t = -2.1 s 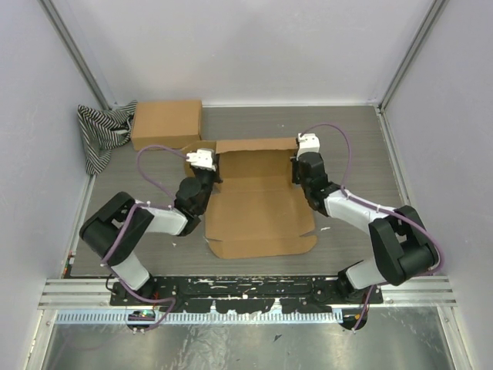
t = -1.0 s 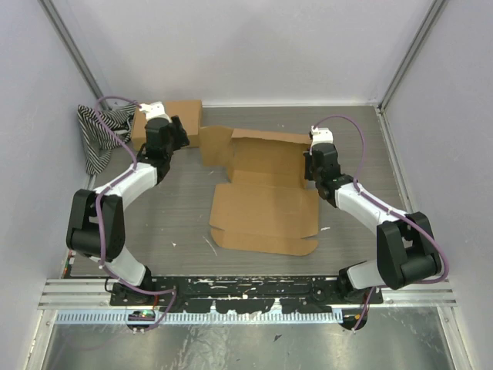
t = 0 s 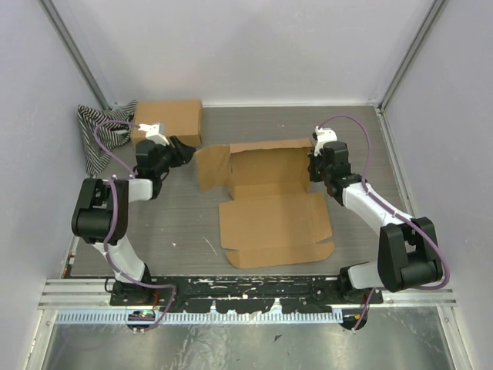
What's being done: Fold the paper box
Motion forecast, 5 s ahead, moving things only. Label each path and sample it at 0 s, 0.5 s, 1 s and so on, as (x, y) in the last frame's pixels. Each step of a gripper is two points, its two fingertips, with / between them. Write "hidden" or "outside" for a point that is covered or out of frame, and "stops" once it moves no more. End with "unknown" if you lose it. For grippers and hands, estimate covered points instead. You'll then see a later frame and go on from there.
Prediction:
brown cardboard box with flaps: (270, 203) (273, 203) (272, 203) (269, 203) (263, 203) (257, 204) (257, 206) (255, 202) (255, 198) (259, 190) (258, 187)
robot's left gripper: (185, 149)/(194, 148) (206, 164)/(212, 165) (222, 172)/(228, 174) (227, 171)/(235, 173) (224, 168)/(230, 169) (222, 165)/(222, 165) (219, 169)/(219, 169) (206, 170)/(222, 171) (191, 160)/(209, 160) (188, 165)/(207, 165) (187, 175)/(205, 175)
robot's right gripper: (310, 168)/(311, 168) (311, 168)/(311, 168) (310, 168)/(311, 168) (308, 169)/(308, 169) (302, 173)/(303, 172) (300, 177)/(300, 177) (300, 177)/(301, 177) (299, 174)/(302, 175) (296, 167)/(311, 170) (301, 147)/(316, 151) (297, 159)/(304, 161)

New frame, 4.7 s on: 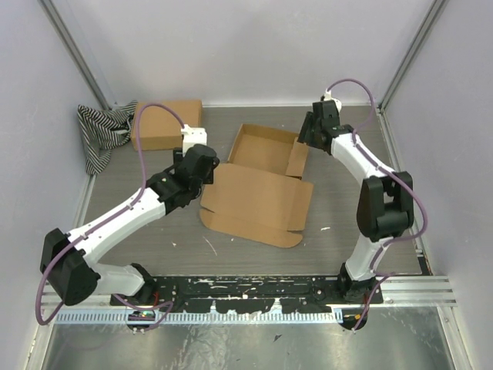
brown cardboard box with flaps: (260, 187) (258, 188) (264, 190) (265, 197) (264, 197) (264, 197) (264, 197) (262, 197) (269, 183) (275, 167) (245, 183)
robot's left gripper: (187, 168)/(206, 168) (187, 177)/(205, 177) (190, 179)/(207, 180) (189, 180)/(206, 181) (188, 182)/(205, 183) (195, 185)/(212, 186) (194, 186)/(212, 188) (193, 187)/(211, 188) (190, 189)/(208, 190) (197, 188)/(214, 190) (199, 190)/(216, 190)
robot's right gripper: (301, 140)/(314, 144) (298, 160)/(304, 161) (308, 166)/(308, 166) (306, 174)/(312, 174) (299, 134)/(312, 134) (275, 138)/(288, 134) (268, 132)/(279, 125) (263, 143)/(273, 136) (284, 142)/(285, 141) (342, 182)/(345, 183) (284, 196)/(294, 198)

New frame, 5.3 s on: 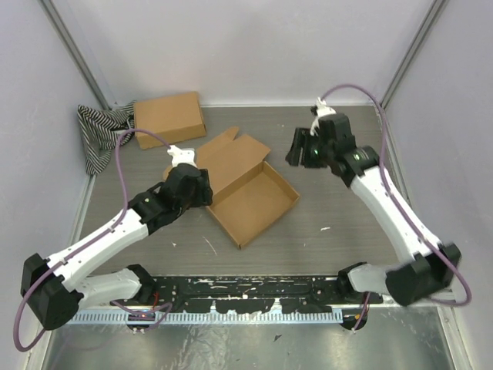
brown cardboard box with flaps: (236, 186) (235, 186) (233, 187) (237, 187) (255, 189) (255, 190) (255, 190) (255, 191) (252, 192) (251, 195) (250, 197)
robot's left gripper: (194, 192)/(211, 191) (188, 199)/(205, 198) (184, 208)/(202, 207) (183, 207)/(200, 206) (179, 199)/(198, 194) (189, 171)/(205, 164) (202, 167)/(214, 162) (208, 163)/(212, 161) (214, 163)/(217, 162) (216, 164)/(220, 163) (214, 166)/(216, 166)
robot's right gripper: (287, 159)/(303, 160) (276, 172)/(284, 171) (275, 172)/(285, 170) (276, 179)/(278, 179) (295, 207)/(298, 207) (286, 197)/(310, 201) (307, 161)/(323, 167) (297, 173)/(309, 177) (294, 170)/(301, 172) (287, 161)/(295, 162) (284, 173)/(289, 173)

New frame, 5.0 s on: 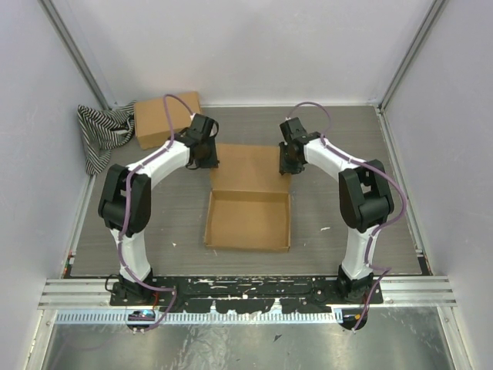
brown cardboard box with flaps: (250, 197) (250, 189) (249, 179) (250, 173) (252, 169) (253, 164) (255, 160) (252, 163) (250, 165) (249, 167) (248, 174)
robot's left gripper: (214, 166)/(217, 166) (212, 164)/(212, 164) (205, 154)/(205, 154) (210, 149)/(210, 149) (206, 148)/(211, 149) (186, 119)/(208, 118) (197, 127)/(218, 130) (194, 119)/(213, 121) (202, 112)/(215, 112) (209, 116)/(215, 116) (210, 123)/(215, 123)
robot's right gripper: (283, 173)/(288, 173) (285, 167)/(293, 167) (288, 151)/(296, 151) (287, 141)/(295, 141) (294, 142)/(294, 142) (312, 136)/(312, 136) (304, 139)/(304, 139) (301, 144)/(301, 144) (299, 146)/(299, 146) (298, 148)/(298, 148) (297, 151)/(297, 151)

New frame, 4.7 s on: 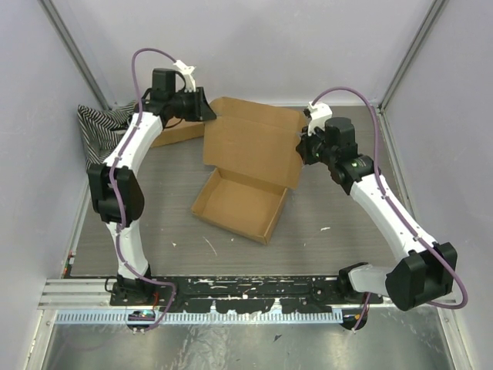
brown cardboard box with flaps: (248, 168) (247, 177) (247, 177) (249, 176) (248, 171) (252, 157) (258, 152) (260, 148) (260, 147) (254, 142) (253, 147)
robot's left gripper: (210, 116)/(216, 117) (210, 125)/(215, 126) (202, 127)/(215, 130) (212, 135)/(213, 135) (210, 135)/(210, 135) (211, 127)/(211, 127) (219, 119)/(219, 119) (225, 118)/(225, 118) (224, 116)/(224, 116) (219, 116)/(219, 116) (219, 133)/(220, 132)
robot's right gripper: (297, 148)/(297, 148) (298, 152)/(298, 152) (297, 151)/(297, 151) (297, 149)/(297, 149) (293, 141)/(296, 140) (295, 146)/(296, 146) (300, 137)/(301, 137) (301, 141)/(302, 141) (299, 134)/(300, 134) (290, 132)/(292, 132) (285, 150)/(289, 151)

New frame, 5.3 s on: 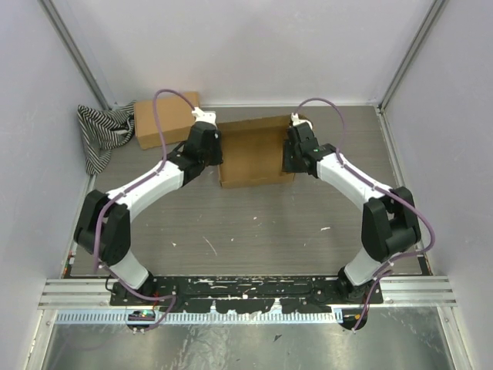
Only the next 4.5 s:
brown cardboard box with flaps: (256, 152) (256, 163) stops
robot's left gripper: (215, 153)/(221, 153) (195, 173)/(207, 173) (206, 169)/(225, 169) (211, 163)/(229, 163) (214, 163)/(231, 163) (202, 167)/(222, 166) (208, 183)/(227, 182) (212, 187)/(230, 188) (219, 192)/(232, 192) (219, 190)/(230, 191)
robot's right gripper: (284, 167)/(292, 167) (291, 183)/(302, 183) (288, 161)/(305, 162) (286, 156)/(300, 158) (281, 165)/(293, 166) (288, 163)/(308, 166) (285, 184)/(305, 186) (282, 191)/(299, 192) (280, 192)/(295, 192) (280, 188)/(294, 187)

